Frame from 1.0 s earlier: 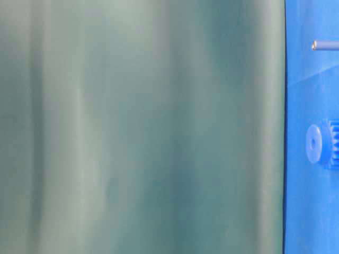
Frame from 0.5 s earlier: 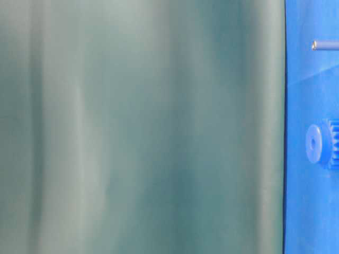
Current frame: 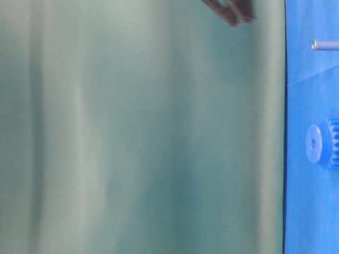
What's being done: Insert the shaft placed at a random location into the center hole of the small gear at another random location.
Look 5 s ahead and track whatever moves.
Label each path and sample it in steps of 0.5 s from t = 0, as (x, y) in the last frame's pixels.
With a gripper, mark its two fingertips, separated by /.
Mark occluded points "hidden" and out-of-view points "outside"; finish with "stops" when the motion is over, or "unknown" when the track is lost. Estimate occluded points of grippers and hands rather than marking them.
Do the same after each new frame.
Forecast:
metal shaft: (335, 46) (335, 46) (335, 46) (327, 45) (303, 45) (273, 61) (268, 116) (267, 143) (282, 145) (305, 145) (320, 144)
black robot gripper: (249, 20)/(234, 24) (309, 53)/(289, 50) (324, 56)/(308, 54) (314, 56)/(308, 56) (288, 57)/(284, 56) (259, 72)/(256, 71) (256, 128)/(253, 126) (255, 155)/(253, 154) (271, 157)/(268, 155) (293, 157)/(291, 155) (307, 157)/(304, 155)

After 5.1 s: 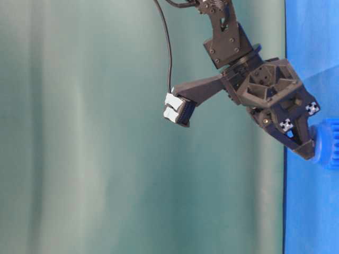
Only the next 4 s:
black robot gripper: (310, 157)/(307, 155) (313, 159)/(304, 153) (282, 164)/(269, 151) (256, 151)/(242, 137) (239, 111)/(228, 103) (221, 71)/(214, 69) (211, 47)/(205, 49) stops

